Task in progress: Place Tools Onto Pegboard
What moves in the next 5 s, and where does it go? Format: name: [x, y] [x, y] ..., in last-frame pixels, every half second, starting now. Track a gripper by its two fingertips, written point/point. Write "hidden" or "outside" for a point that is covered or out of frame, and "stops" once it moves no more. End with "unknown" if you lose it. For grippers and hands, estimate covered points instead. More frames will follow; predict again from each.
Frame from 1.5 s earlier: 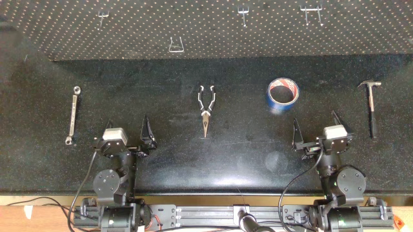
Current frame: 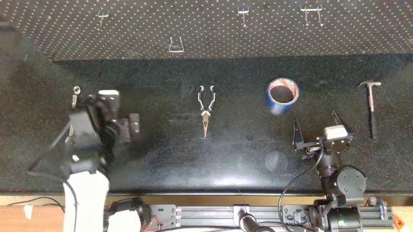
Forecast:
silver wrench: [73, 115] [73, 115] [73, 115] [73, 115] [75, 105] [91, 76] [110, 59] [108, 62] [111, 57] [112, 46] [113, 38]
left gripper: [99, 119]/[134, 117] [87, 115]/[117, 114] [75, 111]/[100, 110] [67, 107]/[84, 107] [72, 96]/[78, 96] [87, 68]/[93, 68] [106, 53]/[111, 52] [103, 55]/[109, 54] [105, 54]/[115, 52] [101, 53]/[123, 50] [105, 63]/[137, 58]

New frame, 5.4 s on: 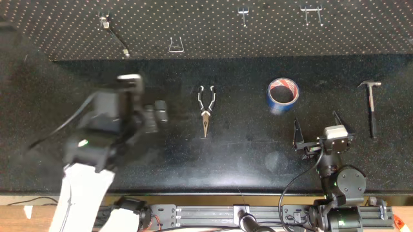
black and white needle-nose pliers: [206, 108] [206, 108] [206, 108] [206, 108] [206, 108] [206, 111] [182, 76] [166, 35] [171, 35] [175, 43] [176, 43]
left gripper: [129, 104]/[165, 101] [190, 97]/[223, 97] [191, 96]/[222, 96] [192, 96]/[221, 96] [194, 96]/[218, 96] [198, 99]/[214, 99] [172, 64]/[190, 62] [154, 23]/[175, 21] [155, 19]/[181, 17] [139, 47]/[172, 44] [123, 99]/[160, 95]

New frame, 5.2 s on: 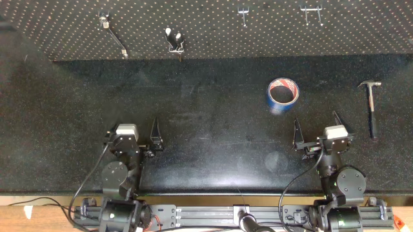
blue tape roll: [283, 94] [283, 94] [283, 94] [283, 94] hidden [251, 44] [247, 35] [243, 27] stops
right gripper: [296, 117]/[334, 110] [296, 117]/[334, 110] [296, 117]/[334, 110] [283, 104]/[320, 99] [265, 98]/[292, 93] [243, 71]/[255, 67] [230, 44]/[236, 41] [227, 34]/[233, 32] [253, 54]/[270, 53] [299, 91]/[332, 92] [334, 105]/[367, 109]

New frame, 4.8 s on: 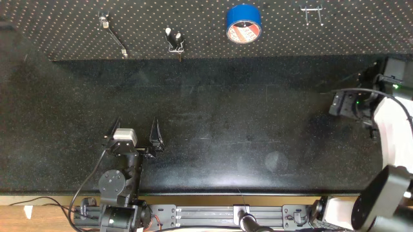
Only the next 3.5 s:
black-handled claw hammer: [372, 108] [372, 108] [371, 108] [372, 101] [379, 69] [347, 51] [316, 32] [309, 26]
right gripper: [328, 101]/[361, 106] [344, 112]/[374, 114] [355, 118]/[379, 119] [367, 112]/[374, 113] [368, 86]/[377, 88] [335, 79]/[356, 79] [302, 72]/[334, 70] [296, 103]/[333, 97]

